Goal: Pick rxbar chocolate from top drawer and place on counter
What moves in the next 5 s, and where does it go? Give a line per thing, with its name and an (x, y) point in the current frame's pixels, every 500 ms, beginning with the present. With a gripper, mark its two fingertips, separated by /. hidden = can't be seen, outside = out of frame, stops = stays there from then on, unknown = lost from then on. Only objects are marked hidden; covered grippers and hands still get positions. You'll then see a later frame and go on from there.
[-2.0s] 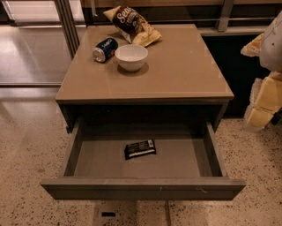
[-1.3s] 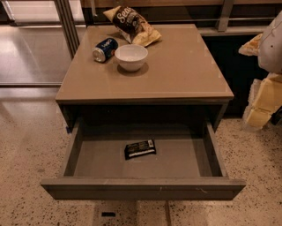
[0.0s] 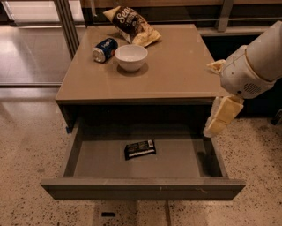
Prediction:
robot gripper with tan fingers: (207, 66)/(207, 135) (190, 85)/(188, 146) (169, 101)/(171, 155) (170, 103)/(170, 158) (167, 109)/(163, 162) (165, 111)/(160, 160) (164, 113)/(156, 161) (158, 116)/(149, 162) (151, 118)/(142, 163) (147, 119)/(139, 164) (144, 120)/(137, 165)

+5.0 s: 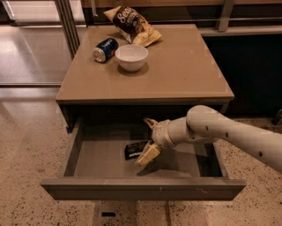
black rxbar chocolate bar: (140, 149) (140, 149) (140, 149) (140, 149) (140, 149) (140, 149) (140, 149) (138, 150) (138, 150) (138, 150) (146, 148)
robot gripper with tan fingers: (144, 120)/(137, 165) (143, 123)/(136, 166) (142, 125)/(137, 168) (144, 128)/(138, 171) (144, 131)/(137, 171) (142, 134)/(136, 168) (140, 136)/(135, 163) (138, 140)/(134, 157) (137, 141)/(134, 155) (137, 141)/(134, 155) (145, 139)/(142, 153)

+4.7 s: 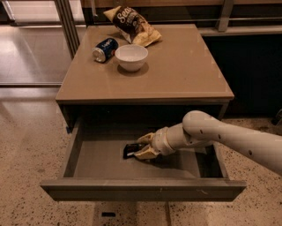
black rxbar chocolate bar: (138, 150) (150, 147) (158, 143) (164, 137) (166, 136) (169, 129) (172, 114) (174, 98) (176, 85) (174, 79) (173, 77)
robot gripper with tan fingers: (137, 141)/(134, 155) (149, 138)/(146, 152) (158, 133)/(155, 148) (164, 126)/(161, 143) (165, 124)/(162, 141) (168, 118)/(164, 134) (171, 103)/(168, 121) (175, 87)/(171, 105) (177, 75)/(172, 92) (174, 69)/(169, 85) (173, 67)/(168, 82)

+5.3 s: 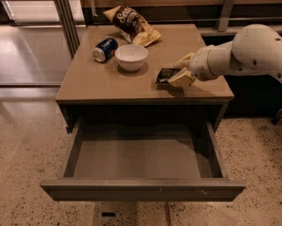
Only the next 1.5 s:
black rxbar chocolate bar: (173, 76) (173, 74) (174, 78) (174, 83)
robot gripper with tan fingers: (174, 66)/(168, 81) (174, 64)/(168, 79) (181, 54)/(169, 86) (188, 45)/(170, 95)

